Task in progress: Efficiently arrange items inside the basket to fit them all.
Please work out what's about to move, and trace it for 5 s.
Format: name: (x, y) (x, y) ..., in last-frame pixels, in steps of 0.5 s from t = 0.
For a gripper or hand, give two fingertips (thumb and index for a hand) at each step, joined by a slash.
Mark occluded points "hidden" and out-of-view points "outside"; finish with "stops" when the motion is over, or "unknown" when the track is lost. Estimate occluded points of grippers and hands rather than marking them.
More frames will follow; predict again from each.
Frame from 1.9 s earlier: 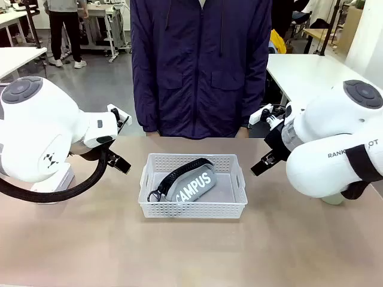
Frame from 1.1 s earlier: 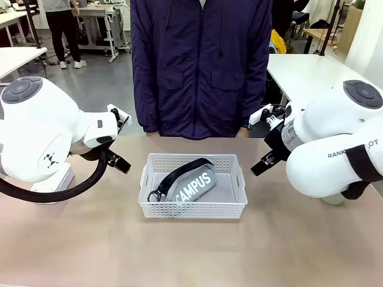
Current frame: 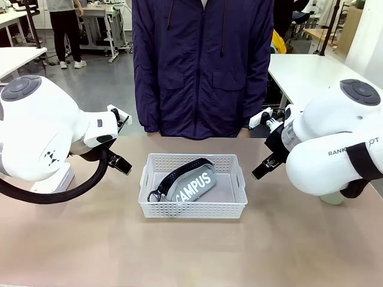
grey CAMPUS pencil pouch: (187, 182) (187, 182) (187, 182) (188, 182) (192, 168) (218, 178) (223, 181) stops
hand on the left: (160, 147)/(156, 157) (161, 146)/(157, 155) (166, 133)/(163, 141) (178, 159)/(160, 174) (187, 153)/(168, 162) (220, 173)/(214, 189) (207, 138)/(206, 151) (172, 140)/(169, 150) (155, 147)/(151, 156) (151, 148)/(147, 157) (147, 150)/(142, 159)
hand on the right: (235, 145)/(239, 155) (235, 144)/(239, 154) (231, 131)/(232, 138) (204, 146)/(210, 160) (198, 139)/(205, 151) (215, 150)/(224, 161) (220, 129)/(222, 136) (219, 137)/(221, 144) (220, 144)/(223, 153) (222, 144)/(225, 153) (224, 144)/(227, 153)
robot's left gripper: (128, 172)/(107, 160) (110, 172)/(90, 166) (21, 120)/(22, 132) outside outside outside outside outside outside (34, 144)/(6, 144) (43, 140)/(13, 140)
robot's right gripper: (274, 162)/(254, 176) (284, 167)/(263, 169) (371, 125)/(367, 104) outside outside outside stops

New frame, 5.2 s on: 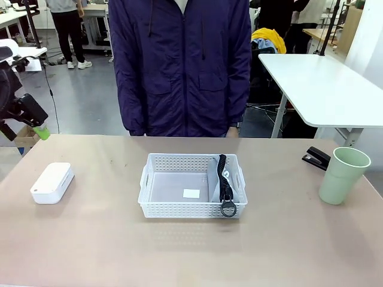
white rounded box: (53, 183) (53, 183) (53, 183) (53, 183) (52, 183) (51, 183) (49, 184) (47, 184) (47, 178) (32, 164) (19, 151)
hand on the left: (145, 150)/(141, 159) (159, 147)/(154, 157) (162, 145)/(158, 155) stops
hand on the right: (224, 144)/(228, 154) (232, 145)/(235, 155) stops
robot's left gripper: (46, 138)/(15, 138) (55, 159)/(23, 160) (62, 176)/(31, 178) (66, 180)/(36, 183) (68, 184)/(38, 186) (65, 182)/(34, 185) (63, 183)/(32, 185) (54, 189)/(44, 189) (58, 186)/(39, 187) (45, 152)/(26, 153) (30, 154)/(12, 158)

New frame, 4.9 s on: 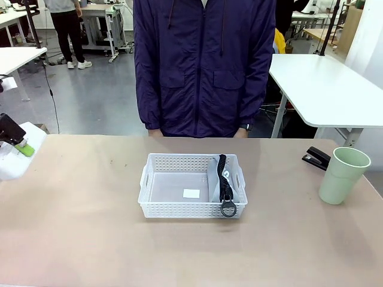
white rounded box: (18, 151) (23, 150) (102, 138) (145, 160) (178, 179) (179, 180) (179, 182) stops
hand on the left: (163, 144)/(159, 154) (163, 144)/(159, 154) (164, 144)/(160, 154) outside outside outside outside outside outside (183, 118)/(184, 127) (184, 163)/(165, 181)
hand on the right: (233, 145)/(236, 155) (233, 145)/(236, 155) (233, 145)/(236, 155) (233, 145)/(237, 155) (234, 145)/(238, 155) (234, 145)/(238, 155) (234, 145)/(238, 155) (234, 145)/(238, 155) (229, 139)/(232, 149) (209, 114)/(203, 121) (188, 170)/(193, 189)
robot's left gripper: (30, 153)/(11, 157) (36, 154)/(17, 156) (115, 146)/(97, 140) (176, 164)/(157, 156) (191, 184)/(173, 175) (186, 191)/(171, 180) (189, 191)/(170, 178) (188, 191)/(169, 176) (187, 177)/(166, 164) (125, 134)/(106, 133) outside

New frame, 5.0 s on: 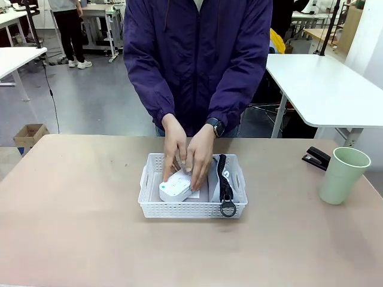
white rounded box: (180, 184) (203, 182) stops
hand on the left: (184, 163)/(165, 181) (196, 174)/(194, 190) (182, 159)/(181, 173) (158, 131)/(155, 137) (149, 146)/(145, 155) outside outside outside (157, 148)/(153, 158) stops
hand on the right: (188, 170)/(193, 189) (188, 151)/(194, 169) (195, 140)/(203, 156) (221, 133)/(224, 140) (212, 141)/(215, 151) (215, 145)/(219, 155) (220, 146)/(223, 155) (225, 146)/(228, 155) (229, 146)/(233, 155) stops
robot's left gripper: outside outside/(3, 142) outside stops
robot's right gripper: outside outside outside outside outside outside outside outside/(374, 137) outside/(375, 136) (380, 133)/(352, 134) (356, 139)/(336, 145)

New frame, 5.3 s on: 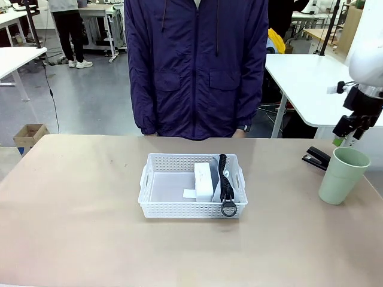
black stapler: (322, 161) (322, 161) (322, 161) (322, 161) (322, 161) (322, 161) (322, 161) (322, 161) (324, 158) (325, 155) (327, 152)
robot's right gripper: (356, 140)/(336, 145) (354, 139)/(334, 143) (347, 140)/(333, 148) (345, 142)/(332, 151) (335, 156)/(324, 166) (329, 165)/(319, 174) (329, 166)/(318, 175) (324, 171)/(322, 172) (323, 168)/(322, 169) (325, 167)/(321, 171) (333, 156)/(328, 160)

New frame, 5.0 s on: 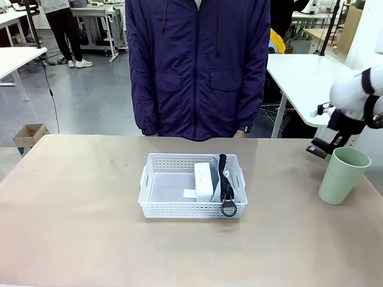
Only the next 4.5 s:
black stapler: (327, 152) (334, 138) (342, 124) (319, 134) (300, 136) (241, 148) (194, 168) (188, 175) (181, 183) (175, 190)
robot's right gripper: (333, 156)/(328, 160) (361, 132)/(356, 136) (344, 136)/(337, 136) (315, 153)/(309, 151) (316, 150)/(309, 147) (242, 156)/(231, 155) (201, 176)/(191, 179) (180, 192)/(171, 196) (180, 199)/(171, 203) (182, 195)/(167, 202)

